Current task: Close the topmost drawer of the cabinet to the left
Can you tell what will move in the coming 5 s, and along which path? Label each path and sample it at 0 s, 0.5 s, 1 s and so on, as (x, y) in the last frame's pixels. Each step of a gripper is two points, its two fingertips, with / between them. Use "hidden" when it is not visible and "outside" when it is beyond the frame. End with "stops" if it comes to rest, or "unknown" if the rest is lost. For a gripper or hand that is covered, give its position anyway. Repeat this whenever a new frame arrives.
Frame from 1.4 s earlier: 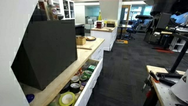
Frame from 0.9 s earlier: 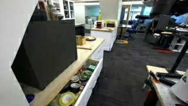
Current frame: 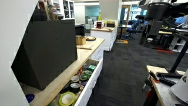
gripper: (141, 44)/(145, 46) (130, 53)/(131, 58) (121, 58)/(122, 65) (121, 59)/(121, 65) (120, 62)/(120, 69) (112, 67)/(110, 74) (105, 71)/(103, 77) (102, 72)/(99, 79) (102, 72)/(99, 79) (103, 75)/(101, 82) (99, 77)/(97, 84)

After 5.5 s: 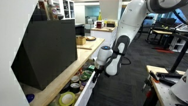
white drawer with metal handle: (80, 85) (80, 84) (79, 84) (75, 84) (73, 83) stops
gripper: (97, 76)/(94, 82) (96, 75)/(92, 81) (94, 74)/(90, 80) (89, 72)/(86, 78) (85, 69)/(80, 75) (87, 69)/(83, 74) (93, 71)/(89, 76) (95, 74)/(92, 80) (92, 73)/(89, 79) (92, 72)/(89, 78) (91, 72)/(87, 78)

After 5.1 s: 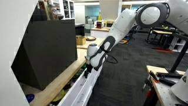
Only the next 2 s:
white drawer with metal handle: (73, 83) (72, 83) (70, 83) stops
gripper: (90, 72)/(86, 78) (87, 72)/(84, 77) (85, 71)/(81, 76) (83, 70)/(79, 75) (90, 68)/(86, 73)

